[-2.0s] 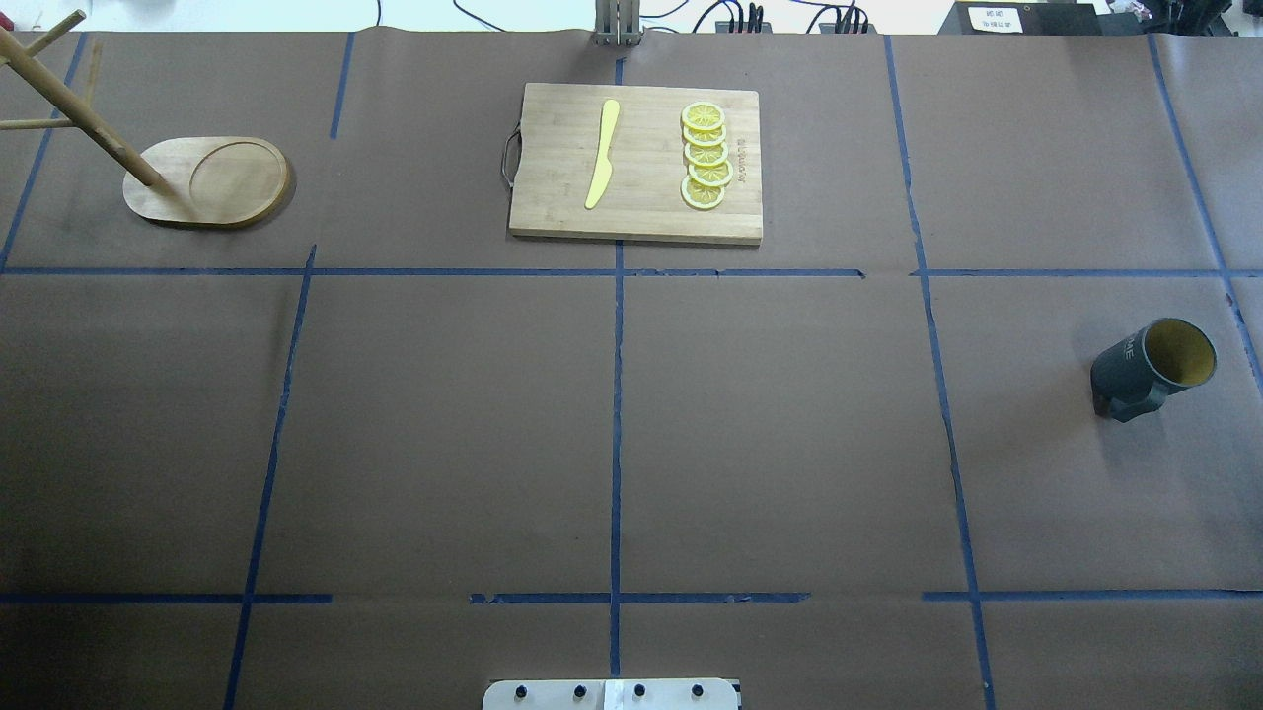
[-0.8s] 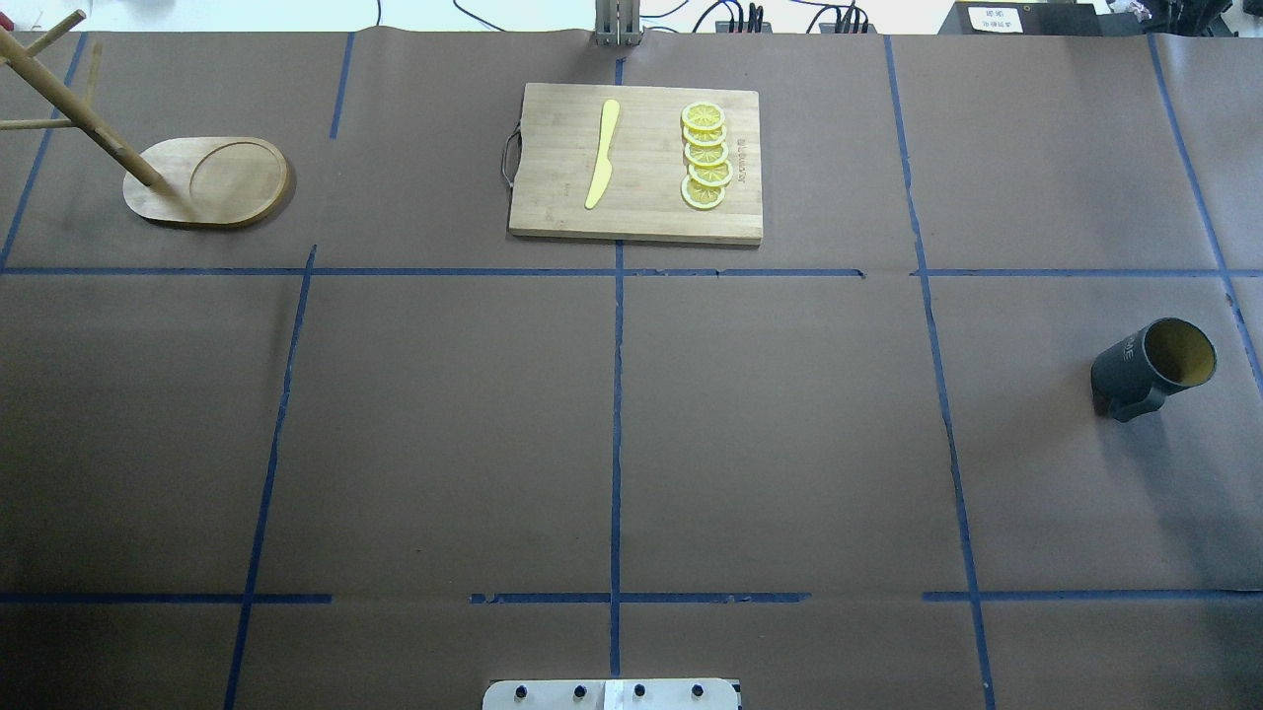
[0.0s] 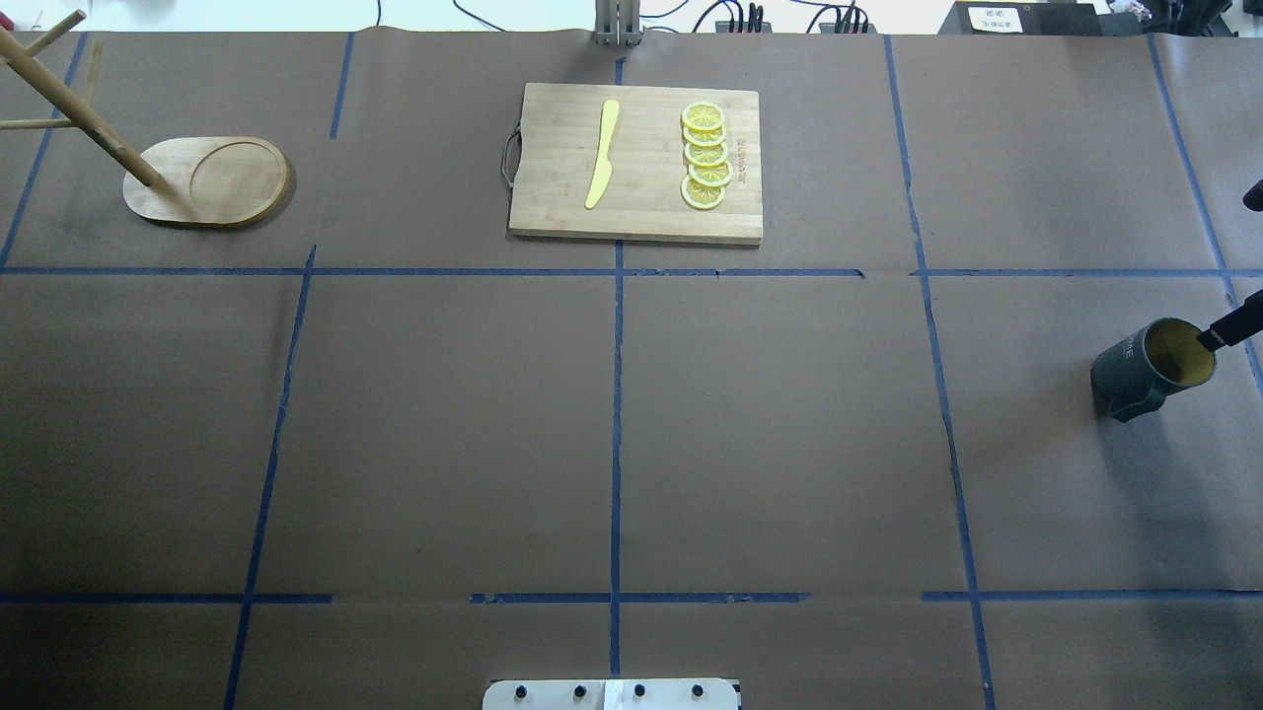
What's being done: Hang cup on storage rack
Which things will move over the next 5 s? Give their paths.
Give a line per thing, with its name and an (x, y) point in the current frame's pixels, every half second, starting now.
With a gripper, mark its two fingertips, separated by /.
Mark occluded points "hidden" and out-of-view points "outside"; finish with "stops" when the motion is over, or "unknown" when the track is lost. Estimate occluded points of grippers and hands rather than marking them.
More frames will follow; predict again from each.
dark teal cup: (1150, 367) (1150, 367) (1150, 367) (1150, 367) (1150, 367) (1150, 367) (1151, 360) (1111, 336) (1013, 316) (872, 329) (730, 341)
robot's right gripper: (1206, 344)/(1261, 310) (1192, 340)/(1247, 308) (1178, 353)/(1231, 321) (1164, 340)/(1218, 310) (1173, 351)/(1225, 323) (1169, 355)/(1202, 337) (1173, 346)/(1176, 345) (1152, 325)/(1154, 324) (1030, 291)/(1033, 290) (873, 286)/(876, 286) (743, 329)/(747, 329)

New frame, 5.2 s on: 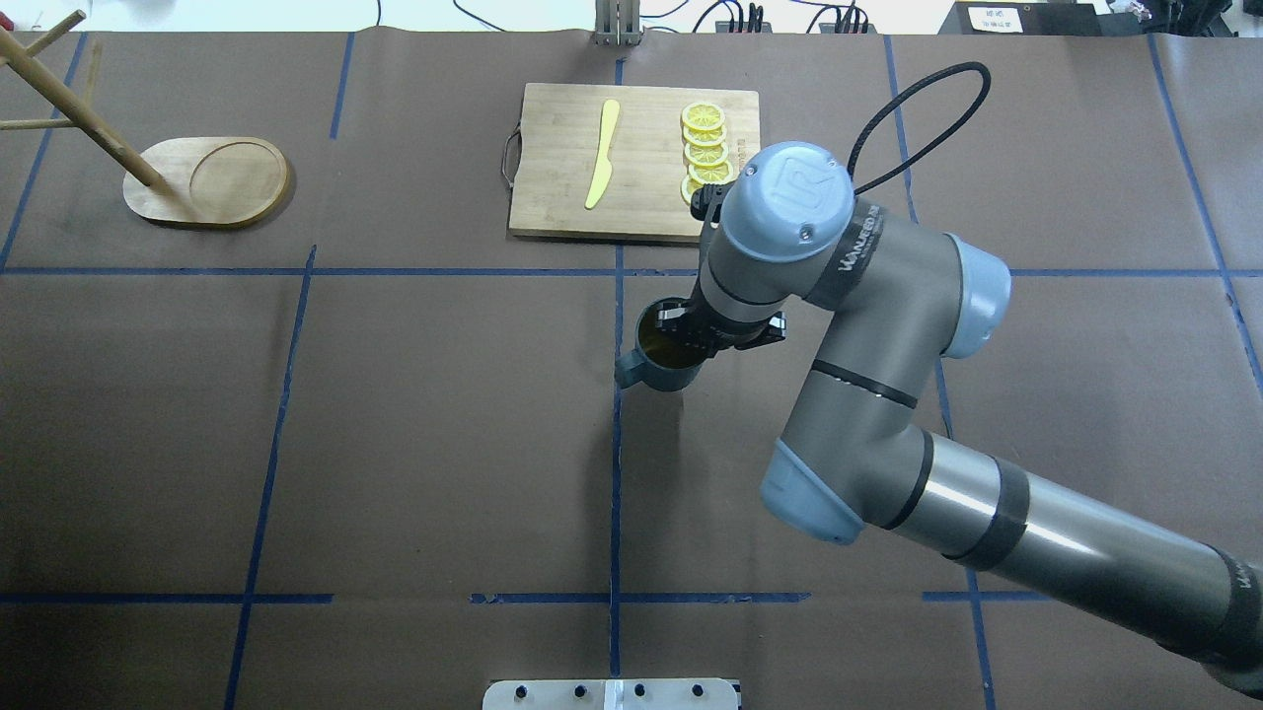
dark teal cup: (665, 347) (644, 366) (623, 384) (612, 394) stops
robot's left gripper: outside outside outside outside outside outside outside outside outside outside (113, 245)/(141, 309)
robot's right gripper: (704, 349)/(707, 350) (651, 383)/(655, 384) (637, 399)/(651, 400) (614, 355)/(688, 364) (725, 252)/(807, 258) (918, 203)/(998, 194) (1128, 211)/(1202, 187) outside outside outside outside

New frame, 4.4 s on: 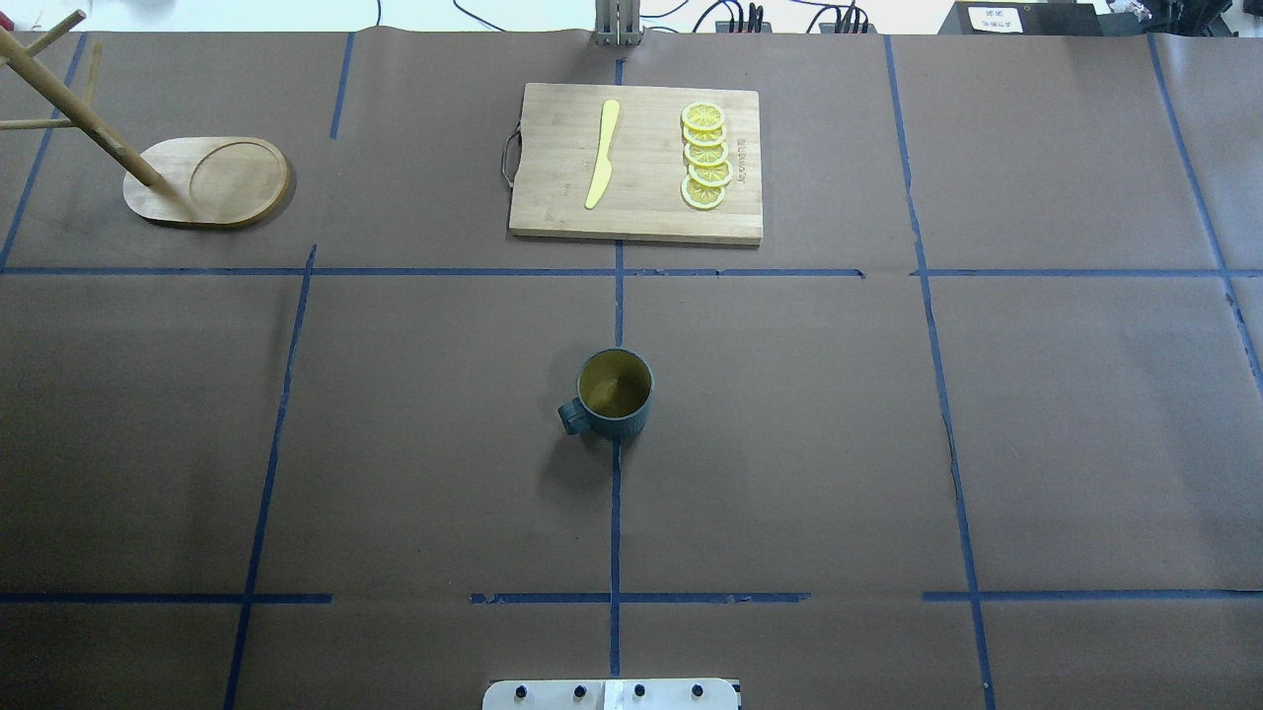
dark teal cup: (612, 394) (612, 394) (612, 394) (612, 394) (612, 394) (615, 395) (631, 397) (631, 382) (601, 319) (528, 183) (391, 34)
robot's left gripper: outside (61, 239)/(90, 302) (277, 271)/(307, 338) (469, 359)/(501, 427) (546, 395)/(581, 461) (573, 399)/(607, 462) (595, 413)/(611, 440) (603, 407)/(613, 420) (578, 351)/(590, 355) (504, 212)/(509, 200) (374, 39)/(367, 16)

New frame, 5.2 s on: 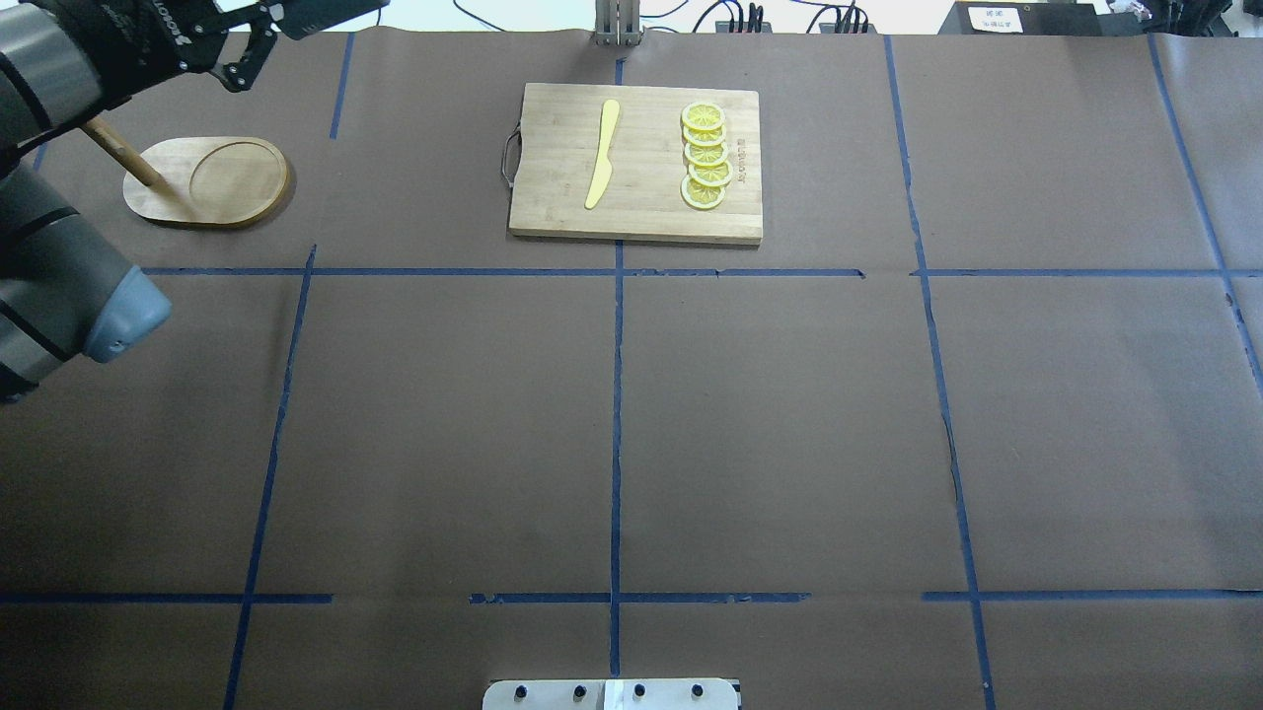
dark teal cup: (322, 0) (184, 0) (132, 0) (119, 10) (109, 22) (100, 35) (95, 45) stops
robot's left gripper: outside outside outside (95, 9)/outside (84, 35)/(67, 18) (78, 50)/(61, 33) (73, 55)/(56, 38) (86, 77)/(24, 15) (21, 138)/outside outside (0, 193)/outside

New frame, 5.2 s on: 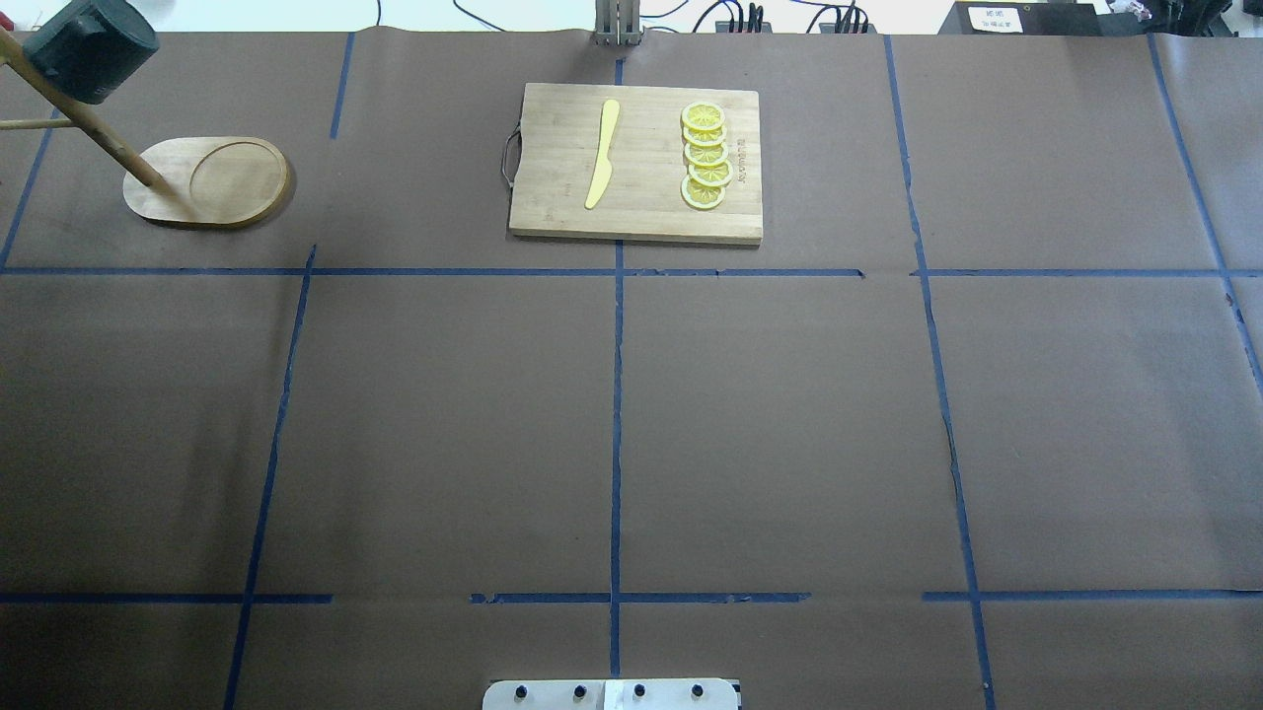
robot's left gripper: outside/(3, 179) outside outside outside outside outside outside outside outside outside outside

